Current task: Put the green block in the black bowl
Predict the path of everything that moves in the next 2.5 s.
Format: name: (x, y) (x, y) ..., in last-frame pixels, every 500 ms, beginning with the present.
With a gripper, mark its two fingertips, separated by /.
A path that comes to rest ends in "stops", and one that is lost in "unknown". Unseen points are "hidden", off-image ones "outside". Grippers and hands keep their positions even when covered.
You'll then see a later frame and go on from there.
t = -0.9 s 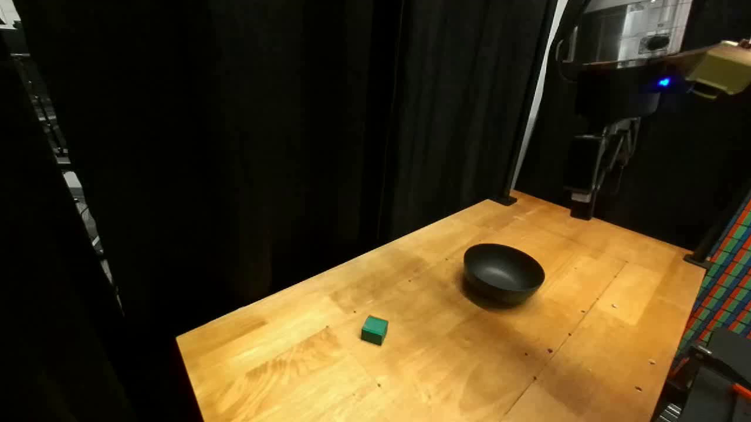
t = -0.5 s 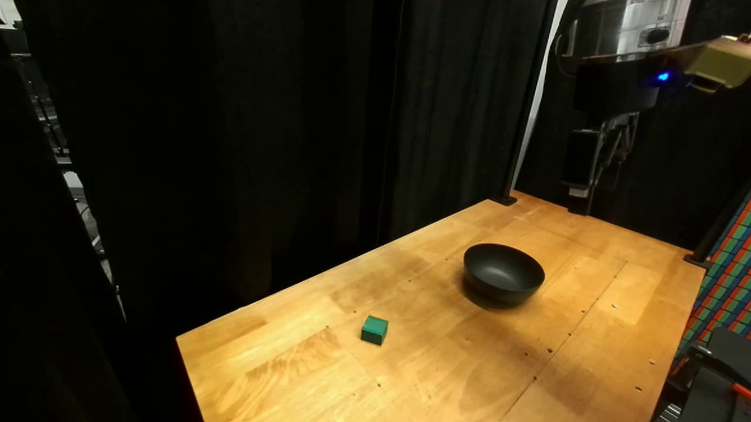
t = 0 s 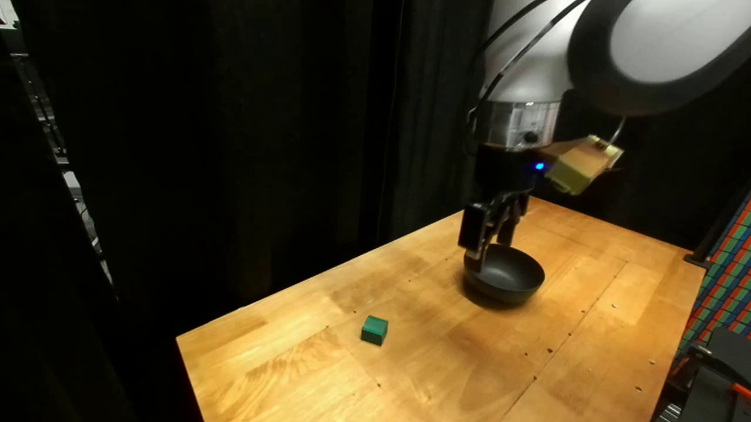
green block: (374, 329) (374, 329) (375, 329) (387, 314) (420, 268) (446, 231)
gripper: (503, 243)/(477, 267) (422, 311)/(396, 343) (387, 318)/(361, 350) (386, 320)/(373, 337) (408, 267)/(397, 280) (467, 230)/(454, 241)

